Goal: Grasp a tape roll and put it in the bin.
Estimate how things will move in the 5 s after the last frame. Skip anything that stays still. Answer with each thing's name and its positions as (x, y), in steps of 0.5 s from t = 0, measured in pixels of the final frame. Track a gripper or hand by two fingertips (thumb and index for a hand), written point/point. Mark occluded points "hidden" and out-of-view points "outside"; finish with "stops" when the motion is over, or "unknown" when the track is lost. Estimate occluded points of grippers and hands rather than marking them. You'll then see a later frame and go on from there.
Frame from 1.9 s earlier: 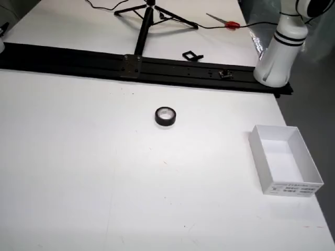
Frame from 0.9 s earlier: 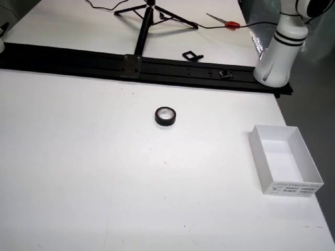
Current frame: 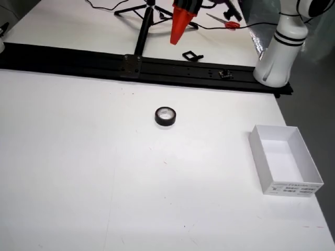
black tape roll: (165, 116) (165, 116) (165, 116) (165, 116) (165, 116) (165, 116) (165, 117) (169, 121) (190, 123) (212, 125) (259, 131)
gripper: (176, 36)/(178, 32) (170, 70)/(169, 61) (170, 90)/(167, 78) (173, 98)/(170, 86) (175, 106)/(172, 94) (169, 110)/(167, 98) (166, 111)/(165, 104) (165, 110)/(165, 109) (166, 109)/(166, 108) (193, 108)/(193, 107) (250, 116)/(250, 116)

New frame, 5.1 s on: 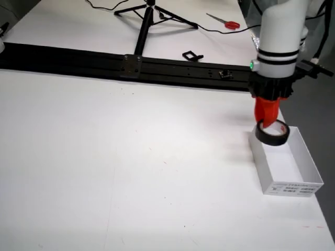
black tape roll: (272, 132) (309, 136) (301, 145) (281, 162) (280, 162) (280, 162) (280, 162) (280, 162) (280, 162) (280, 162) (242, 184)
human hand: outside outside outside outside outside outside outside outside outside (305, 112)/(304, 118) (251, 162)/(250, 169)
gripper: (263, 117)/(263, 116) (302, 120)/(301, 120) (295, 131)/(294, 131) (302, 143)/(280, 129) (290, 130)/(290, 130) (258, 83)/(258, 83) (196, 43)/(196, 43) (168, 9)/(168, 9) outside outside outside

